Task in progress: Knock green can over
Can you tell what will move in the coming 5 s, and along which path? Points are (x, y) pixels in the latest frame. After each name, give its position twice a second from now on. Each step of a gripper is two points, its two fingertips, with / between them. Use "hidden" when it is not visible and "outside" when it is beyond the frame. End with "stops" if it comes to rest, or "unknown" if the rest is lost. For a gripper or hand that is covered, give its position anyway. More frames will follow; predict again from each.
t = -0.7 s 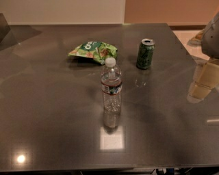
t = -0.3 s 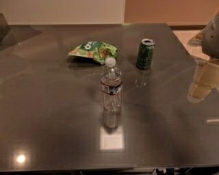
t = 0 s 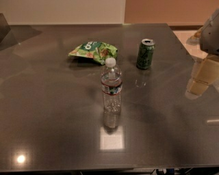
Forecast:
green soda can: (145, 54) (145, 54) (145, 54) (145, 54) (145, 54) (145, 54) (145, 54) (146, 53) (146, 50) (148, 48) (154, 51)
robot gripper: (191, 96)/(189, 42) (181, 80)/(185, 36) (172, 68)/(181, 32) (161, 59)/(175, 30) (152, 59)/(166, 32) (145, 59)/(160, 34) (143, 58)/(157, 36) (143, 55)/(153, 40) (144, 51)/(150, 41) (146, 49)/(152, 39) (152, 53)/(157, 42)

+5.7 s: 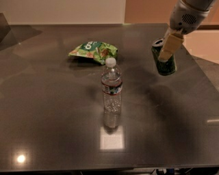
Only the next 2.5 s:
green soda can: (164, 57) (164, 65) (164, 72) (159, 74) (154, 75) (151, 76)
robot gripper: (162, 59)/(166, 48) (162, 67)/(165, 56) (162, 75)/(165, 64) (161, 79)/(164, 63) (161, 82)/(164, 61) (160, 84)/(164, 60)

